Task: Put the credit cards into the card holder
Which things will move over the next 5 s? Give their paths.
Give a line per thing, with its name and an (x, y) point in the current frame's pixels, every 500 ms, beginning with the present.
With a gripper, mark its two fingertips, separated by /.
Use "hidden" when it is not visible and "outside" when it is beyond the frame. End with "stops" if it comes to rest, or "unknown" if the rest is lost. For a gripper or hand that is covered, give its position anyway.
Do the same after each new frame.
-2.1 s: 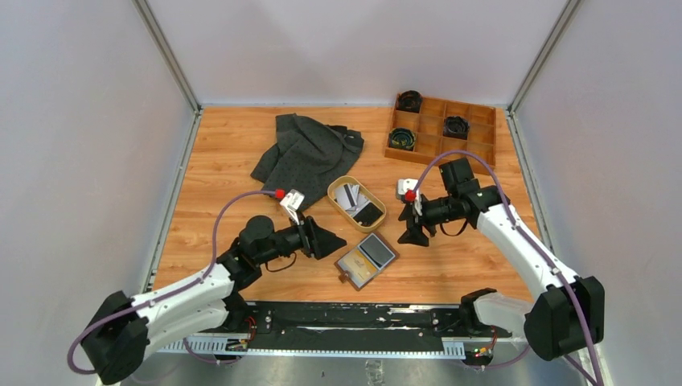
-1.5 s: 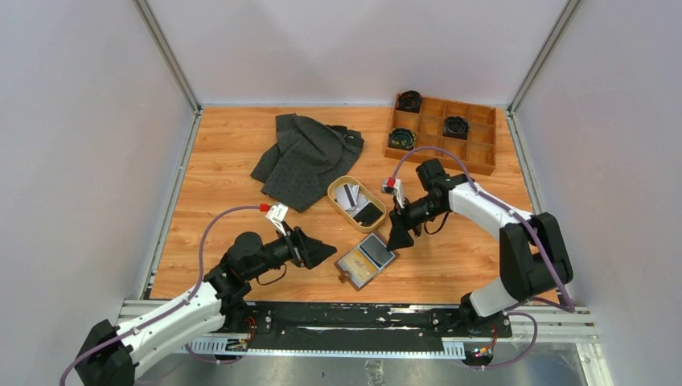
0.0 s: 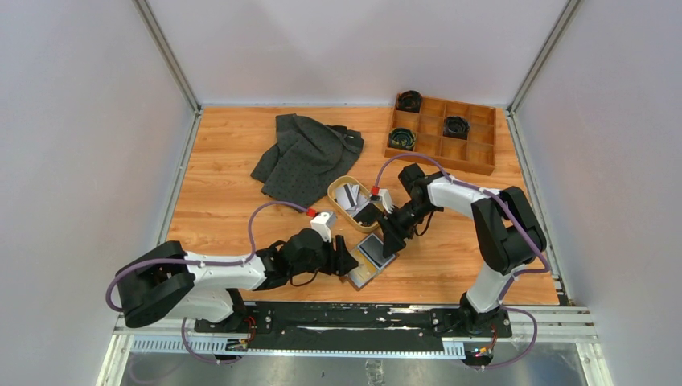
robot's left gripper: (345, 259)/(358, 262) (346, 260)/(359, 263) (350, 256)/(365, 258) (353, 253)/(367, 249) stops
robot's right gripper: (384, 255)/(388, 247) (381, 255)/(383, 249) (377, 254)/(378, 251) (375, 255)/(375, 254) (374, 255)/(374, 255) (374, 256)/(374, 256) (373, 258)/(373, 258) (372, 258)/(372, 257) (374, 260)/(375, 257) (382, 268)/(380, 255) (380, 271)/(374, 253)

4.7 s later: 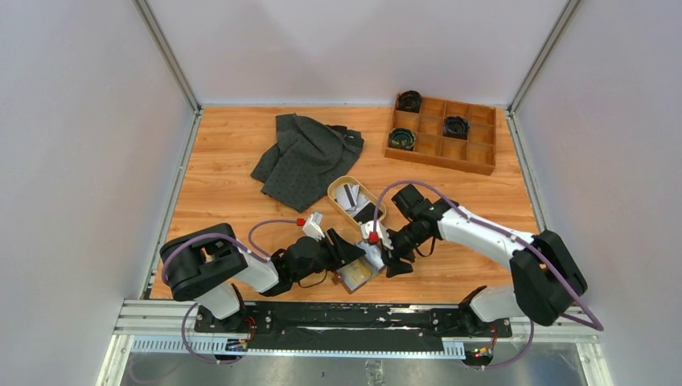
robot's left gripper: (358, 254)/(365, 251) (358, 254)/(365, 251) (356, 257)/(363, 253) (352, 260)/(360, 256) (339, 265)/(346, 263) (335, 255)/(341, 256) (329, 259)/(338, 260) (319, 240)/(337, 245) (313, 238)/(330, 244) (308, 243)/(327, 247) (308, 243)/(327, 246)
robot's right gripper: (387, 276)/(382, 259) (377, 271)/(372, 253) (379, 266)/(377, 251) (378, 261)/(378, 245) (378, 254)/(378, 238) (361, 262)/(361, 262) (358, 267)/(358, 265) (369, 199)/(371, 189) (358, 199)/(362, 193) (355, 197)/(360, 191) (353, 190)/(358, 185)

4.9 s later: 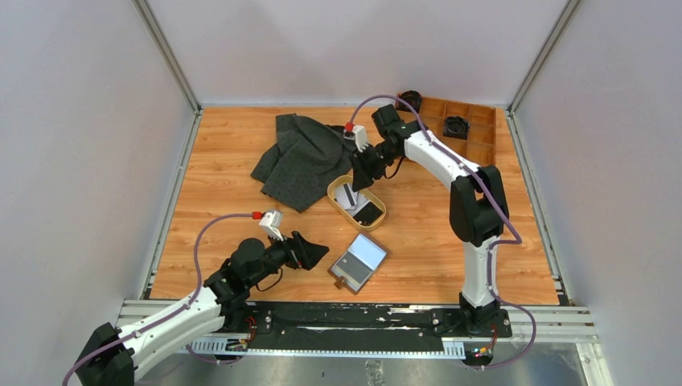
robot's right gripper: (353, 190)/(358, 184) (350, 195)/(356, 191) (349, 197)/(355, 194) (350, 203)/(355, 200) (349, 204)/(354, 201) (349, 205)/(354, 202) (350, 205)/(356, 201) (350, 206)/(358, 201) (345, 207)/(351, 203) stops

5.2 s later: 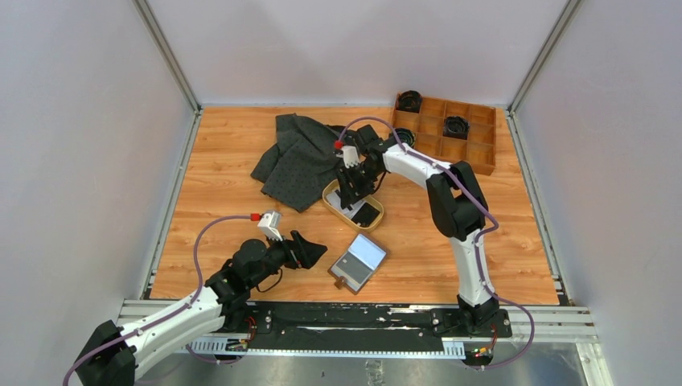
white card with black stripe: (344, 199) (344, 200) (343, 200) (346, 200) (349, 203) (350, 207) stops
black card: (364, 215) (364, 215) (364, 215) (365, 215) (364, 219) (360, 224) (355, 228) (356, 227) stops
robot's left gripper: (306, 244)/(325, 246) (306, 244)/(325, 246) (310, 223)/(330, 218) (319, 210)/(334, 203) (328, 203)/(333, 201) (330, 201)/(333, 200) (332, 199)/(333, 198) (334, 196)/(335, 196) stops
robot's right gripper: (342, 207)/(351, 203) (335, 207)/(342, 205) (342, 200)/(352, 195) (342, 206)/(352, 202) (343, 206)/(354, 203) (338, 210)/(347, 208) (344, 201)/(351, 195) (354, 218)/(356, 203) (349, 213)/(348, 195) stops

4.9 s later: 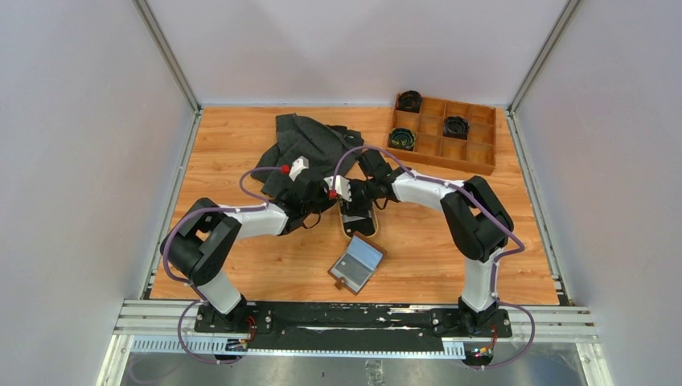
white card with black stripe: (355, 209) (357, 205) (358, 201) (358, 199) (358, 197) (358, 196) (358, 196) (358, 196) (358, 194) (357, 189) (357, 187)
robot's left gripper: (337, 196)/(337, 196) (338, 197)/(338, 197) (339, 198)/(340, 197) (340, 192)/(345, 189) (348, 185)/(353, 182) (348, 188)/(354, 183) (348, 188)/(353, 183) (353, 184)/(355, 182) (355, 181)/(355, 181) (352, 181)/(352, 181) (349, 184)/(349, 184)
robot's right gripper: (348, 215)/(346, 198) (349, 206)/(348, 192) (351, 198)/(351, 184) (356, 193)/(357, 180) (356, 192)/(358, 180) (356, 188)/(357, 176) (356, 188)/(357, 176) (355, 188)/(357, 176) (357, 187)/(359, 174) (365, 181)/(367, 169) (367, 189)/(365, 171)

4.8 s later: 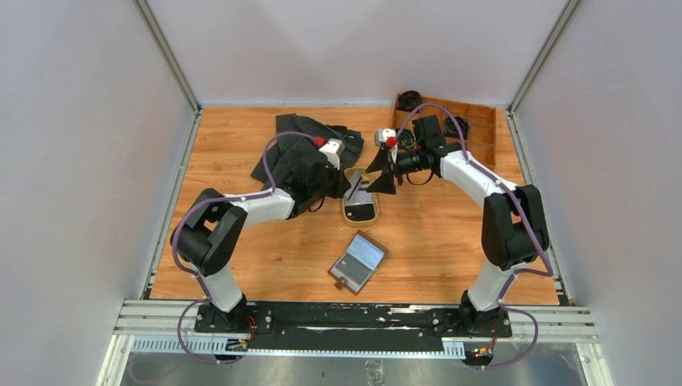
robot's left gripper: (350, 185)/(350, 185) (350, 188)/(350, 188) (353, 188)/(353, 188) (354, 190)/(354, 190) (354, 193)/(354, 193) (353, 194)/(354, 196) (352, 194)/(357, 199) (356, 193)/(363, 206) (361, 199)/(364, 206) (359, 199)/(359, 199) (356, 197)/(356, 197)
robot's right gripper: (367, 189)/(366, 172) (366, 182)/(362, 166) (366, 186)/(363, 175) (365, 188)/(362, 180) (365, 187)/(364, 184) (365, 189)/(365, 189) (366, 193)/(366, 193) (367, 197)/(367, 197) (368, 200)/(368, 200) (369, 197)/(365, 189) (367, 190)/(363, 181)

